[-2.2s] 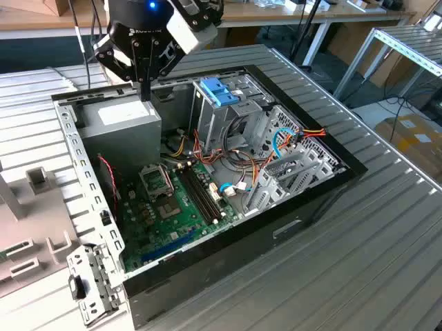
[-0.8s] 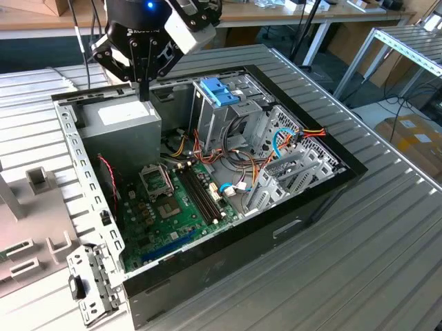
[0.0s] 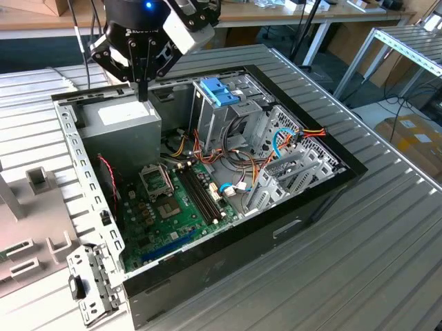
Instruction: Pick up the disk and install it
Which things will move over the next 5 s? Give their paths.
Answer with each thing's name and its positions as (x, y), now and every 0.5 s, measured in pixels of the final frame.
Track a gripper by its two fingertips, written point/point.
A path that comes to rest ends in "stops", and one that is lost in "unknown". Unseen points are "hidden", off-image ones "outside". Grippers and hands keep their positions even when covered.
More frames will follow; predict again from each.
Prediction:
black two-finger gripper: (140, 101)/(146, 101) (139, 102)/(144, 101) (137, 102)/(143, 101) (135, 102)/(140, 102) (132, 103)/(138, 102) (129, 103)/(135, 103) (126, 104)/(132, 103) (123, 105)/(129, 104) (121, 105)/(126, 105) (117, 106)/(123, 105) (114, 106)/(120, 106)

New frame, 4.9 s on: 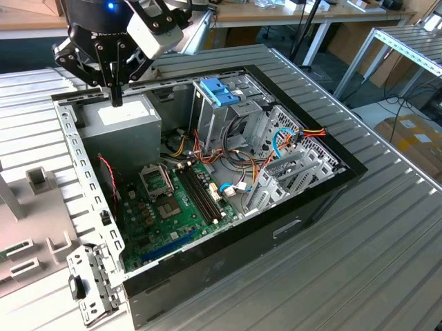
black two-finger gripper: (115, 106)/(120, 105) (112, 107)/(117, 106) (108, 108)/(113, 107) (103, 108)/(109, 108) (99, 109)/(105, 109) (96, 110)/(102, 109) (93, 111)/(98, 110) (90, 112)/(95, 111) (86, 112)/(92, 112) (83, 113)/(88, 112) (79, 114)/(84, 113)

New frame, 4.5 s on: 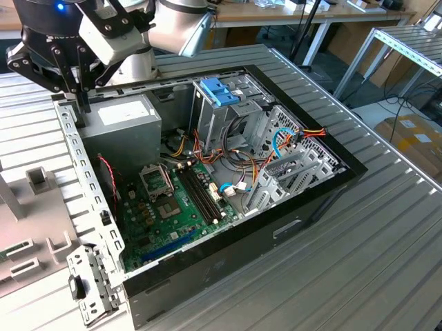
black two-finger gripper: (83, 113)/(88, 112) (79, 114)/(84, 113) (75, 115)/(80, 113) (71, 116)/(76, 114) (66, 117)/(72, 115) (62, 117)/(68, 116) (57, 118)/(63, 117) (52, 119)/(58, 118) (47, 120)/(53, 119) (42, 121)/(48, 120) (38, 122)/(44, 121)

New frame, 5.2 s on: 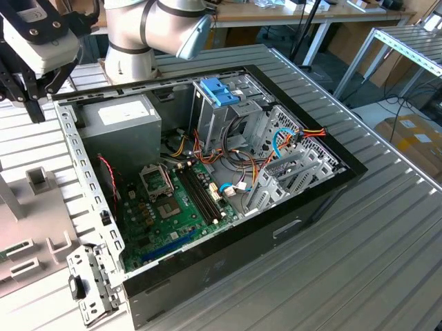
black two-finger gripper: (36, 123)/(42, 121) (31, 124)/(37, 122) (27, 124)/(33, 123) (22, 125)/(29, 124) (17, 126)/(24, 125) (11, 127)/(18, 126) (5, 129)/(12, 127) (1, 130)/(6, 128) (0, 130)/(2, 129) outside outside

